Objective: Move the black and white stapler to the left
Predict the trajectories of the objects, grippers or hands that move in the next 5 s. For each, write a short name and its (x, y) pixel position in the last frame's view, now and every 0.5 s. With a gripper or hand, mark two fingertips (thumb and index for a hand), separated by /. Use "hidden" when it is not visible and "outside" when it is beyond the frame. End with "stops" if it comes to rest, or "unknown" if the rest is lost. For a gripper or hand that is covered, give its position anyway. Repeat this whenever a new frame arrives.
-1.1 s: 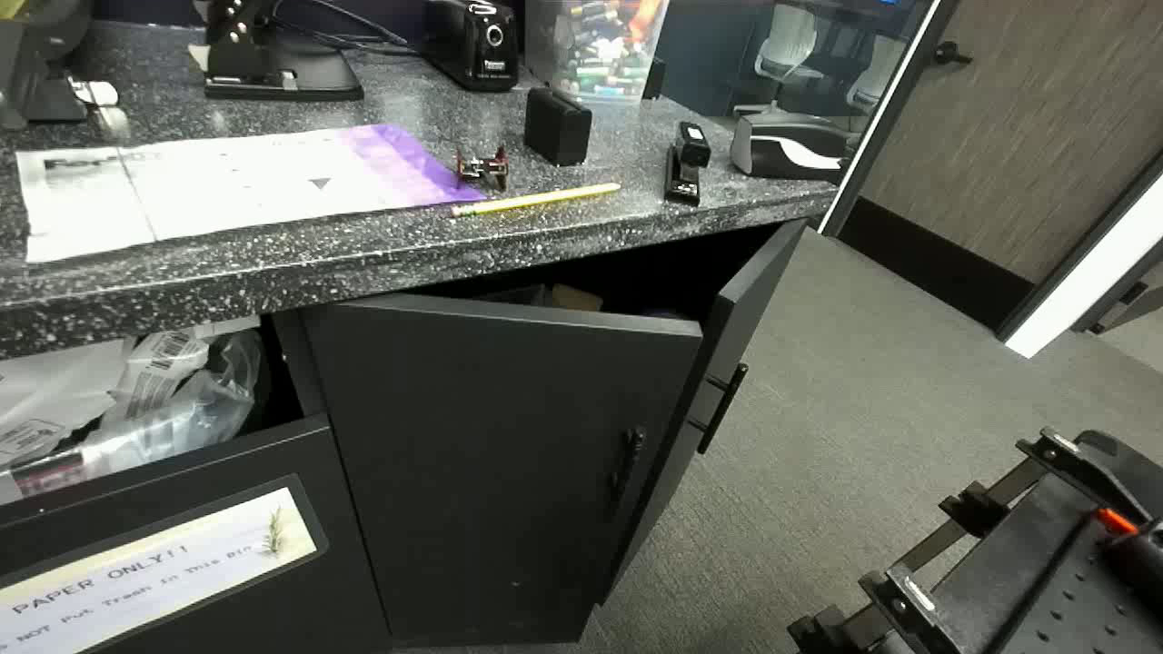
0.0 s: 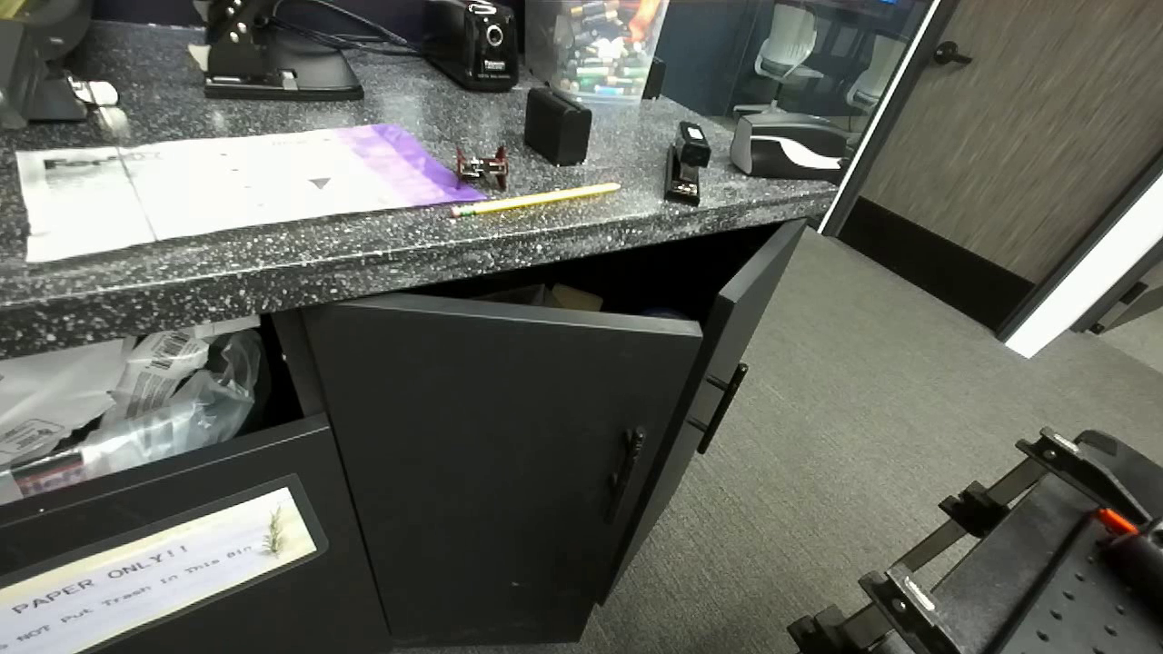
black and white stapler: (789, 147) (789, 147) (789, 147) (789, 147) (789, 147) (787, 146) (779, 139) (771, 132) hidden hidden (305, 5)
robot gripper: outside outside outside (988, 41)/(1062, 11) (918, 81)/(996, 64) (807, 77)/(906, 100) (782, 90)/(854, 118) (757, 103)/(802, 135) outside outside (258, 0)/(358, 20)
human hand: outside outside (774, 22)/(767, 35) (938, 43)/(932, 65) (954, 62)/(943, 82) outside outside outside outside outside outside

